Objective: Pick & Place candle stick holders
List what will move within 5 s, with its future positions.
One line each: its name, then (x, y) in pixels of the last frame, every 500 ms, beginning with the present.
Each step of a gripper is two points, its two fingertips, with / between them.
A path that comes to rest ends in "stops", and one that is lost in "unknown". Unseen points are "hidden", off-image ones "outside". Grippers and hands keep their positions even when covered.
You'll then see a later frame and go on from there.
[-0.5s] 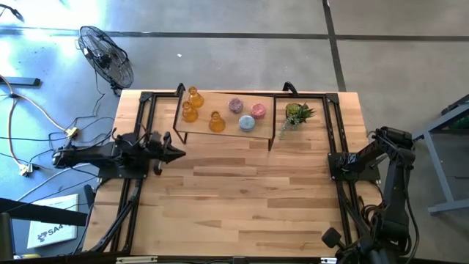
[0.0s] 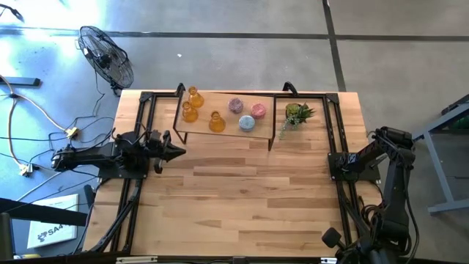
robot's right gripper: outside outside (301, 250)/(301, 250) (287, 207)/(287, 207) (278, 211)/(278, 211) (279, 181)/(280, 181) (246, 111)/(246, 111) (254, 121)/(254, 121) (277, 130)/(278, 130) (285, 140)/(285, 140) (293, 145)/(293, 145)

